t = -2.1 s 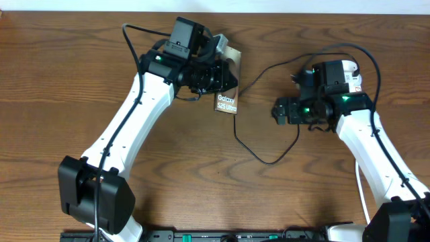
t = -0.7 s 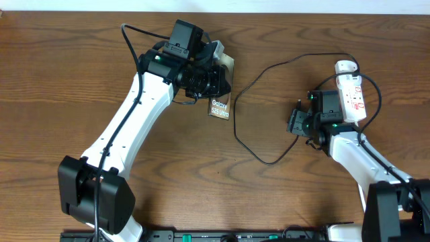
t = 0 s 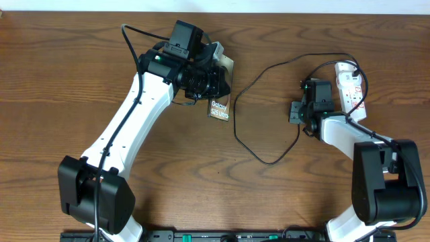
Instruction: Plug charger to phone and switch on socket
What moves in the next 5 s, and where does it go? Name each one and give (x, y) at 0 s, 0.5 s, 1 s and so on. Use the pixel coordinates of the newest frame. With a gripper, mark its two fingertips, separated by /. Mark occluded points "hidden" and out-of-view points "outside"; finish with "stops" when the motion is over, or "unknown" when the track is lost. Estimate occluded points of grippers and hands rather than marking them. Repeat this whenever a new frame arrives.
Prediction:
Galaxy smartphone: (222, 88) (222, 85) (227, 84) (236, 87) (247, 91) (246, 88) (238, 75) (230, 61) (236, 55) (246, 55) (247, 56)
black charging cable: (279, 102) (278, 106) (274, 105) (270, 101) (269, 101) (269, 102) (269, 105) (269, 108) (267, 109) stops
robot's left gripper: (229, 91)/(230, 91) (229, 91)/(230, 91) (229, 88)/(230, 88) (245, 89)/(246, 89) (258, 98)/(259, 98) (261, 95)/(262, 96) (263, 92)/(264, 92) (240, 59)/(241, 59) (242, 58)/(243, 58) (258, 58)/(259, 58) (259, 60)/(260, 60)
robot's right gripper: (297, 110)/(299, 110) (293, 121)/(293, 121) (276, 97)/(276, 97) (256, 105)/(256, 105) (253, 103)/(253, 103) (252, 104)/(253, 103) (253, 101)/(253, 101) (261, 107)/(261, 107) (254, 116)/(254, 116) (247, 113)/(247, 113) (249, 109)/(249, 109)

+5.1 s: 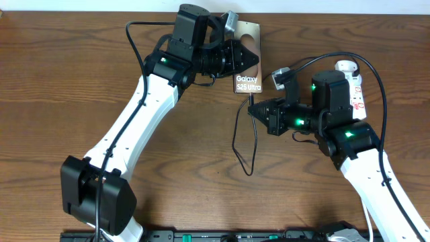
robot's right gripper: (249, 109)/(249, 109) (250, 108)/(250, 108) (248, 109)/(248, 109) (250, 108)/(250, 108) (250, 109)/(250, 109) (248, 109)/(248, 109) (253, 116)/(253, 116) (247, 117)/(247, 117) stops

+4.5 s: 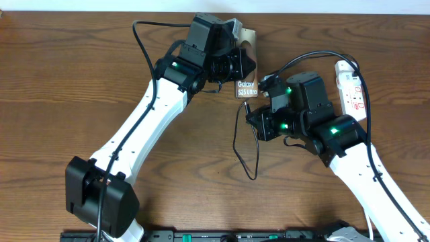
Galaxy smartphone: (246, 63) (246, 63) (247, 63) (244, 61) (241, 58) (238, 55) (236, 53) (243, 61) (254, 73) (264, 73) (266, 72)
robot's left gripper: (255, 65)/(256, 65) (256, 66)/(257, 66) (256, 66)/(257, 66) (254, 65)/(255, 65) (251, 62)/(252, 62) (249, 59)/(250, 58) (248, 58)/(249, 58) (259, 80)/(260, 79) (267, 76)/(268, 76) (279, 81)/(280, 81) (279, 79)/(280, 79)
robot's right gripper: (247, 118)/(247, 118) (247, 115)/(247, 115) (249, 114)/(249, 114) (247, 111)/(247, 111) (245, 106)/(245, 106) (243, 102)/(243, 102) (243, 100)/(243, 100) (253, 84)/(274, 77) (266, 97)/(281, 92) (263, 92)/(264, 88) (266, 91)/(266, 90)

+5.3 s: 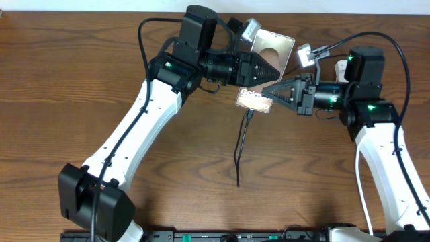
Galaxy smartphone: (266, 71) (263, 76) (237, 87) (217, 99) stops
black charging cable: (265, 114) (267, 116) (264, 120) (257, 120) stops
robot's left gripper: (276, 75)/(283, 76) (240, 53)/(258, 49) (220, 56)/(244, 48) stops
robot's right gripper: (264, 90)/(264, 90) (265, 91)/(265, 91) (240, 99)/(240, 99) (221, 109)/(221, 109) (223, 109)/(226, 109) (220, 100)/(232, 101) (249, 50)/(275, 49) (336, 31)/(369, 38) (385, 64)/(416, 80) (372, 93)/(400, 110) (364, 88)/(389, 104)

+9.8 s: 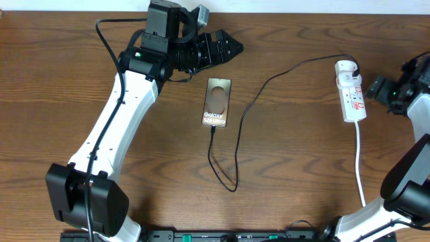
robot's right gripper: (370, 88)/(400, 103) (361, 96)/(390, 109) (361, 96)/(390, 109) (371, 86)/(403, 100) (359, 87)/(395, 97) (302, 118)/(335, 118) (284, 136)/(313, 132) (281, 153)/(309, 148) (282, 161)/(310, 154) (287, 148)/(319, 139) (291, 145)/(326, 134)

